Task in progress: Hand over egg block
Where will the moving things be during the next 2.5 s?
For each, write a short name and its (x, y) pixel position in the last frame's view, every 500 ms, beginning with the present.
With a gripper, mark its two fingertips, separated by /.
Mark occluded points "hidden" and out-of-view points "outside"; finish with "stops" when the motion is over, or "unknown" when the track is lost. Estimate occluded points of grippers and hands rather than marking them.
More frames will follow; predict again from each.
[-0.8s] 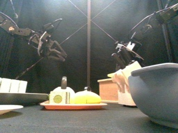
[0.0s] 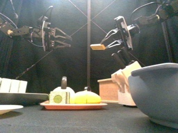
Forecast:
yellow wooden egg block: (98, 47) (92, 40) (87, 36) (86, 36) stops
left gripper: (72, 39)/(71, 46) (72, 29)/(75, 41) (76, 30)/(80, 42) (77, 30)/(81, 41) (78, 30)/(82, 41) (80, 32)/(80, 37)
right gripper: (100, 44)/(105, 48) (96, 37)/(100, 42) (92, 33)/(97, 39) (91, 33)/(95, 39) stops

